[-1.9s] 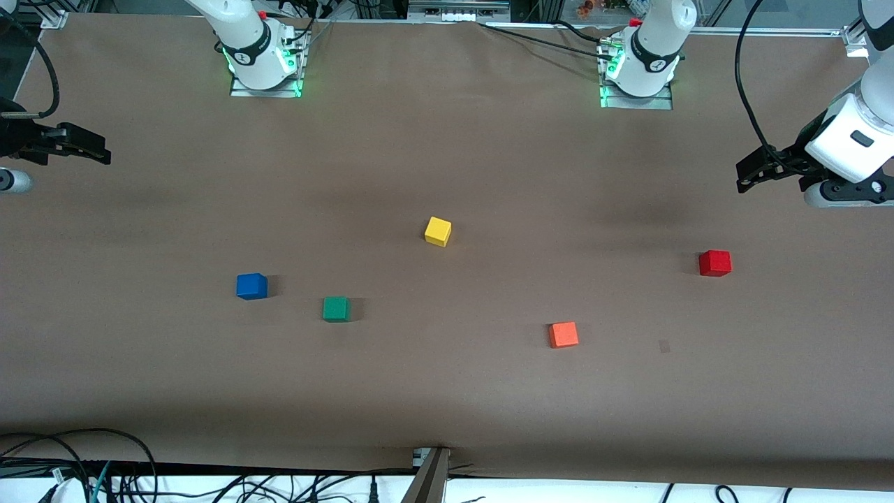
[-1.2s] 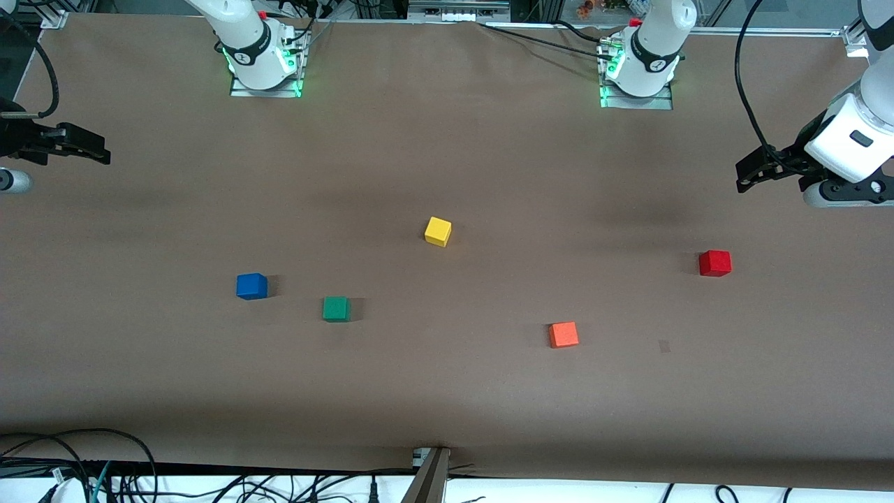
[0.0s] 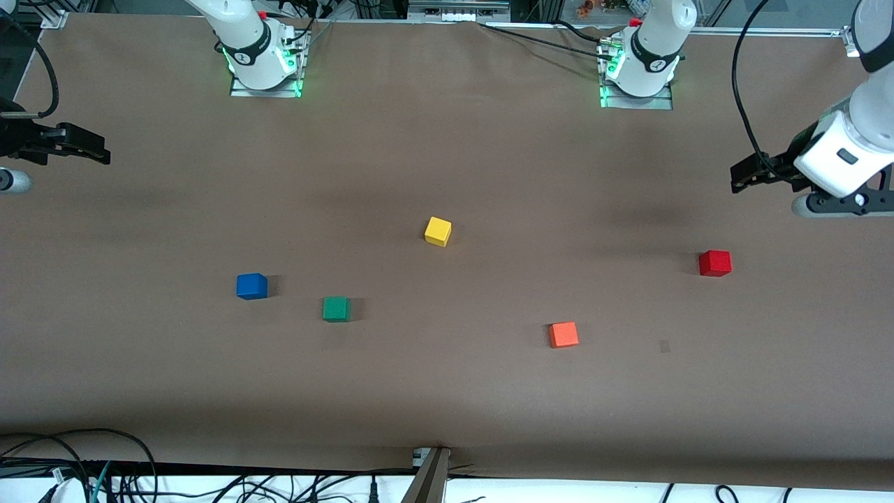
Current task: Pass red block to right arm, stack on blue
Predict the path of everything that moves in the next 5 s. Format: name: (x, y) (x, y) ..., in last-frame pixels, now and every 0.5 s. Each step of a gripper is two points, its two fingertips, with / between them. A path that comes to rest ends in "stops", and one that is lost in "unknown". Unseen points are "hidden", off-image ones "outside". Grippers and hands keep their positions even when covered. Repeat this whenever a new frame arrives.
red block: (715, 263) (715, 263) (715, 263) (715, 263) (715, 263) (714, 262) (695, 264) (639, 271) (570, 276) (518, 266) (465, 255)
robot's left gripper: (736, 187)/(791, 186) (763, 216)/(813, 213) (748, 265)/(791, 265) (703, 266)/(740, 269) (694, 268)/(724, 271) (698, 264)/(719, 267) (684, 261)/(702, 272) (617, 265)/(626, 285) (555, 266)/(558, 291) (486, 254)/(489, 282) (445, 244)/(448, 271)
robot's right gripper: (49, 160)/(107, 159) (49, 160)/(106, 159) (49, 160)/(106, 159) (49, 160)/(106, 159) (71, 171)/(126, 168) (104, 179)/(153, 174) (179, 192)/(214, 183) (280, 198)/(295, 189) (352, 226)/(357, 227) (406, 240)/(410, 243) (424, 241)/(429, 243)

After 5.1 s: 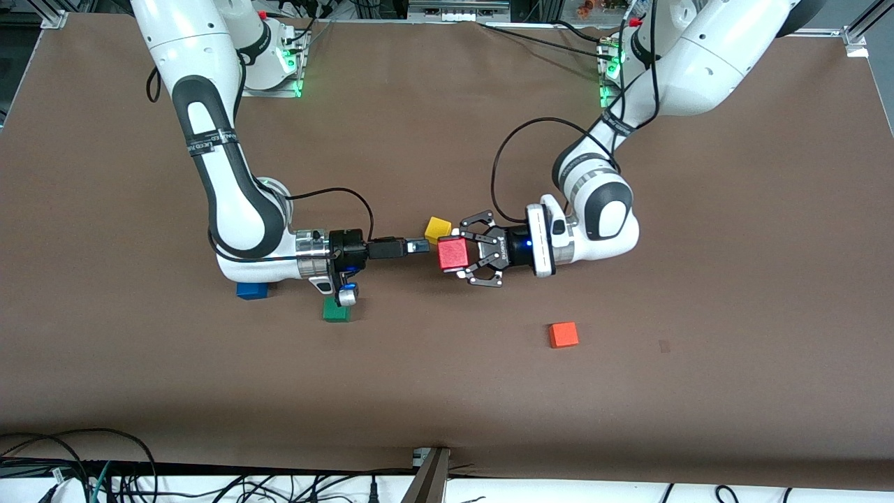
red block: (453, 253) (439, 246) (426, 243) (414, 253) (383, 264) (321, 274) (278, 279) (240, 283) stops
robot's left gripper: (439, 243)/(443, 271) (421, 233)/(424, 260) (415, 230)/(420, 263) (419, 226)/(427, 273) (457, 242)/(464, 290) (527, 232)/(528, 282) (593, 193)/(591, 239) (644, 164)/(655, 204) (704, 150)/(743, 178) (727, 160)/(786, 176) (740, 164)/(799, 171)
robot's right gripper: (425, 242)/(430, 244) (429, 244)/(433, 247) (440, 246)/(444, 248) (438, 250)/(441, 251) (390, 270)/(398, 269) (297, 283)/(316, 278) (238, 290)/(261, 285) (232, 290)/(256, 287) stops

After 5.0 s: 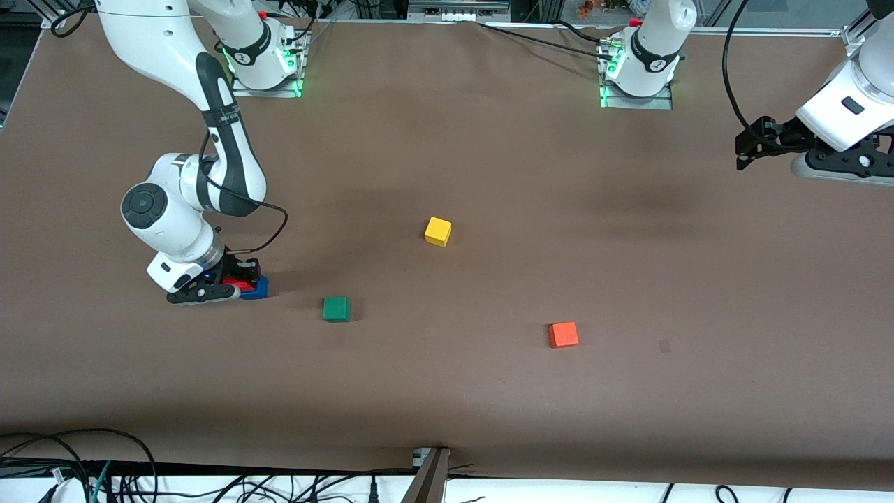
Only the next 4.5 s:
robot's left gripper: (741, 165)/(800, 172) (733, 164)/(792, 170) (734, 162)/(792, 168) (734, 162)/(792, 168) (732, 162)/(791, 168) (721, 160)/(780, 168) (714, 159)/(772, 167) (716, 159)/(775, 167) (715, 155)/(774, 163) (706, 150)/(765, 159)
robot's right gripper: (230, 287)/(252, 284) (231, 286)/(253, 284) (232, 286)/(254, 284) (234, 286)/(256, 284) (227, 288)/(258, 286) (206, 290)/(247, 287) (153, 257)/(198, 253) (111, 216)/(161, 212) (59, 180)/(117, 172) (59, 139)/(115, 131)

